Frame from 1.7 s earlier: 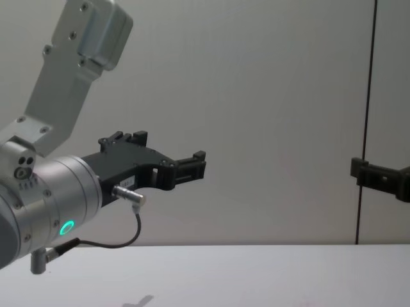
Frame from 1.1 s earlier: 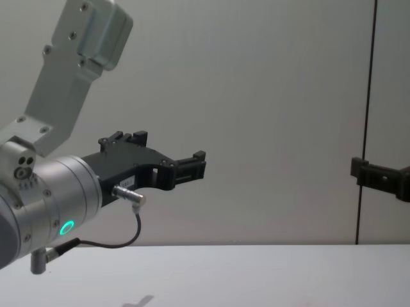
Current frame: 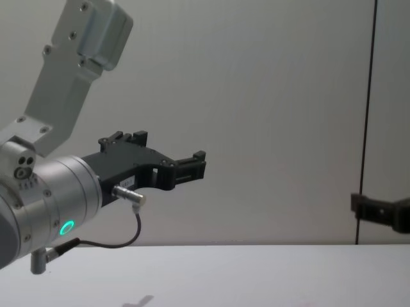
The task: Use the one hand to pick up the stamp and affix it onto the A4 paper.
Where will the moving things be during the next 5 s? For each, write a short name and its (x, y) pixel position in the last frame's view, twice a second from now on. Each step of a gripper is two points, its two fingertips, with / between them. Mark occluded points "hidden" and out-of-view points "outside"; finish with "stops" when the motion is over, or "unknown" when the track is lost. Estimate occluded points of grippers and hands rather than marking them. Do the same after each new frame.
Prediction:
right gripper: (354, 201)/(409, 182) (380, 247)/(409, 225) (406, 292)/(409, 269) outside outside outside outside outside (367, 266)/(386, 260) outside outside

